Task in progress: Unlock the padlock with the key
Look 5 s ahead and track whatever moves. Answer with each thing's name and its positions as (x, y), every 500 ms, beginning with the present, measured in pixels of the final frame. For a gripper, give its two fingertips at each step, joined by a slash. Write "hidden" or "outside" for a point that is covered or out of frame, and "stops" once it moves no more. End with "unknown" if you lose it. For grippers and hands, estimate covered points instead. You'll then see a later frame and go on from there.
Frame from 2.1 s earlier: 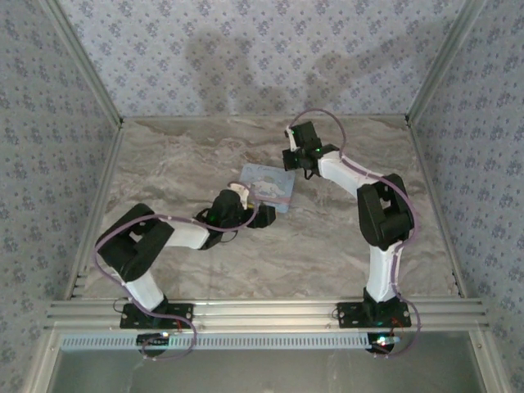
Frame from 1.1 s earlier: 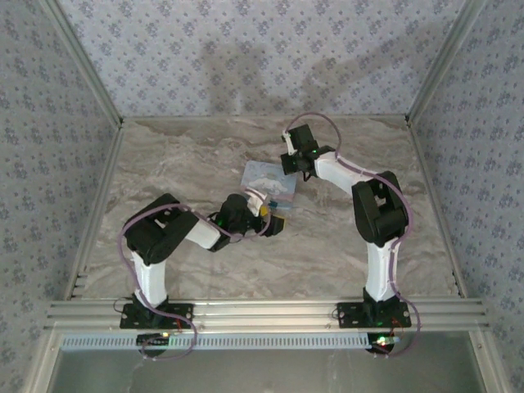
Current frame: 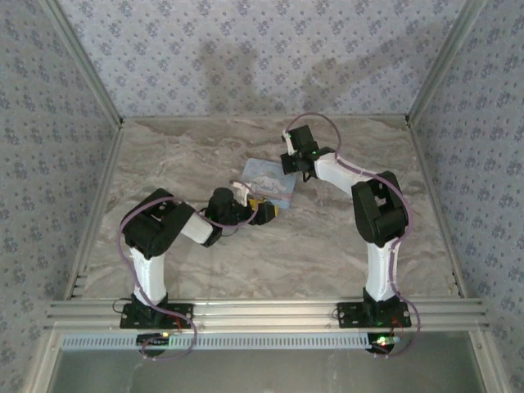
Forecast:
light blue cartoon tin box: (269, 183) (269, 185) (270, 185) (270, 186) (272, 188) (272, 187) (274, 187) (274, 187) (275, 187) (277, 187) (280, 189)
small blue padlock: (262, 201) (271, 204) (272, 205) (271, 206) (276, 207) stops
robot's left gripper: (263, 204)/(277, 207) (267, 207)/(278, 210) (269, 207)/(278, 210) (271, 209)/(281, 211) (275, 213)/(284, 215) (273, 211)/(284, 212) (278, 210)/(290, 211) (280, 209)/(288, 209) (280, 209)/(285, 209) (280, 209)/(283, 209) (279, 213)/(281, 212)
robot's right gripper: (289, 161)/(289, 161) (289, 161)/(289, 161) (288, 161)/(289, 161) (288, 161)/(288, 161) (287, 161)/(287, 161) (287, 161)/(287, 161) (288, 160)/(288, 160) (288, 160)/(288, 160) (288, 160)/(289, 160) (289, 160)/(290, 160) (300, 161)/(300, 161)

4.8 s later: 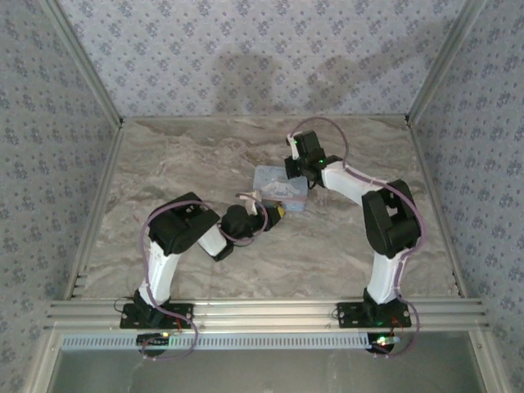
light blue cartoon tin box: (280, 188) (280, 190) (284, 190) (287, 188) (288, 186) (289, 185) stops
small blue padlock: (278, 207) (277, 209) (281, 209) (284, 204) (285, 200) (285, 198) stops
small silver key: hidden hidden (312, 196) (303, 215) (297, 212) (292, 209) (290, 205) stops
robot's left gripper: (280, 211)/(281, 211) (279, 214)/(280, 214) (281, 214)/(283, 214) (285, 208)/(286, 207) (286, 205)/(287, 204) (287, 201)/(288, 200) stops
robot's right gripper: (292, 163)/(293, 163) (315, 166)/(316, 166) (316, 203)/(316, 203) (304, 220)/(305, 220) (300, 221)/(300, 221) (294, 212)/(294, 212) (293, 211)/(294, 211) (293, 210)/(293, 210) (292, 207)/(293, 207) stops

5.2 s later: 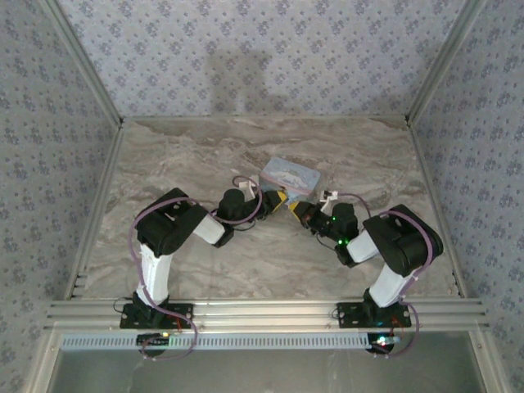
robot's right gripper: (291, 206)/(291, 206) (290, 205)/(290, 205) (289, 204)/(289, 204) (292, 204)/(292, 204) (295, 211)/(295, 211) (296, 211)/(296, 211) (298, 214)/(298, 214) (297, 215)/(297, 215) (296, 212)/(296, 212) (295, 207)/(295, 207) (294, 207)/(294, 207)

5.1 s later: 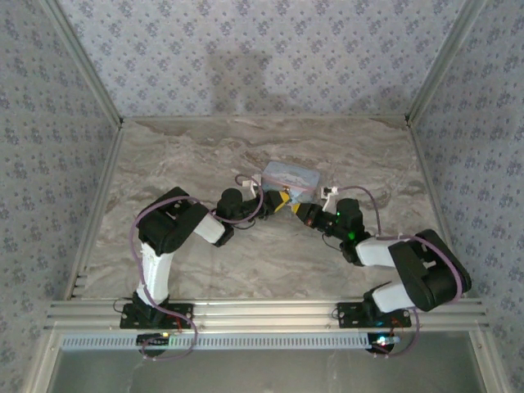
small silver key: (291, 204) (290, 204) (289, 201) (289, 200) (289, 199) (289, 198) (289, 197) (290, 195) (293, 192) (298, 192) (304, 195)
robot's right gripper: (294, 207)/(294, 207) (293, 207)/(294, 207) (292, 204)/(292, 204) (294, 201)/(294, 202) (294, 200)/(294, 200) (293, 198)/(293, 198) (292, 200)/(293, 200) (294, 197)/(294, 197) (295, 193)/(295, 193) (296, 197)/(296, 197) (309, 198)/(309, 199)

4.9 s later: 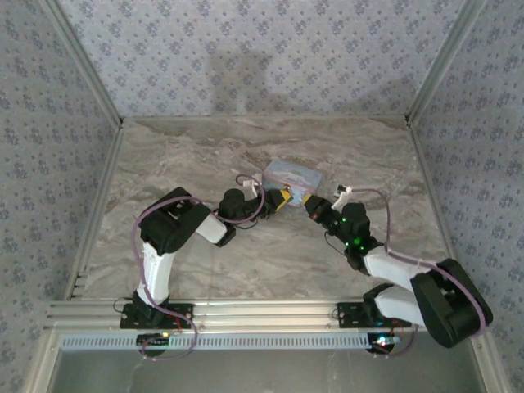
small blue padlock: (287, 193) (288, 194) (288, 197) (285, 210) (284, 206) (282, 206) (282, 206) (282, 206) (282, 206) hidden hidden
small silver key: (302, 194) (310, 200) (307, 202) (311, 197) (312, 201) (302, 185) (299, 182) (300, 180) (311, 187) (300, 196) (292, 201)
robot's left gripper: (288, 196)/(288, 195) (288, 196)/(289, 195) (290, 197)/(290, 196) (282, 211)/(285, 206) (264, 224)/(268, 218) (273, 186)/(276, 183) (290, 194)/(292, 191) (294, 189)/(294, 188) (290, 192)/(291, 192) (290, 204)/(290, 204) (290, 204)/(290, 204)
robot's right gripper: (305, 197)/(305, 198) (312, 204)/(312, 204) (306, 203)/(306, 203) (314, 199)/(314, 200) (313, 204)/(314, 204) (304, 187)/(304, 187) (301, 184)/(301, 184) (301, 182)/(302, 182) (312, 190)/(317, 191) (303, 194)/(307, 194) (291, 203)/(293, 201)

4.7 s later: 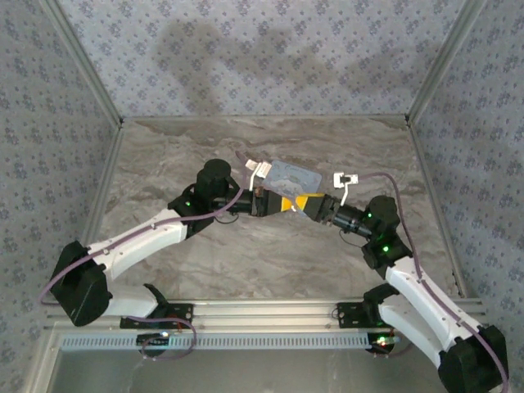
light blue cartoon tin box: (291, 188) (291, 188) (291, 188) (291, 188) (291, 188) (291, 188) (290, 188) (290, 188) (293, 186) (298, 183) (301, 185)
small blue padlock: hidden (282, 206) (282, 206) (282, 206) (282, 206) (282, 206) (282, 206) (283, 206) (287, 204) (296, 203) (301, 205)
small silver key: (294, 200) (291, 203) (290, 204) (290, 205) (291, 205) (295, 202) (303, 192) hidden hidden hidden hidden
robot's left gripper: (290, 205)/(290, 205) (288, 203)/(288, 203) (288, 202)/(288, 202) (288, 203)/(288, 203) (288, 204)/(288, 204) (286, 202)/(289, 202) (260, 206)/(278, 207) (269, 209)/(288, 212) (282, 205)/(299, 212) (293, 205)/(306, 212) (297, 206)/(307, 211)
robot's right gripper: (297, 199)/(300, 197) (291, 204)/(293, 202) (290, 207)/(291, 206) (292, 207)/(294, 205) (293, 206)/(293, 205) (294, 208)/(294, 208) (308, 185)/(309, 185) (319, 167)/(319, 167) stops

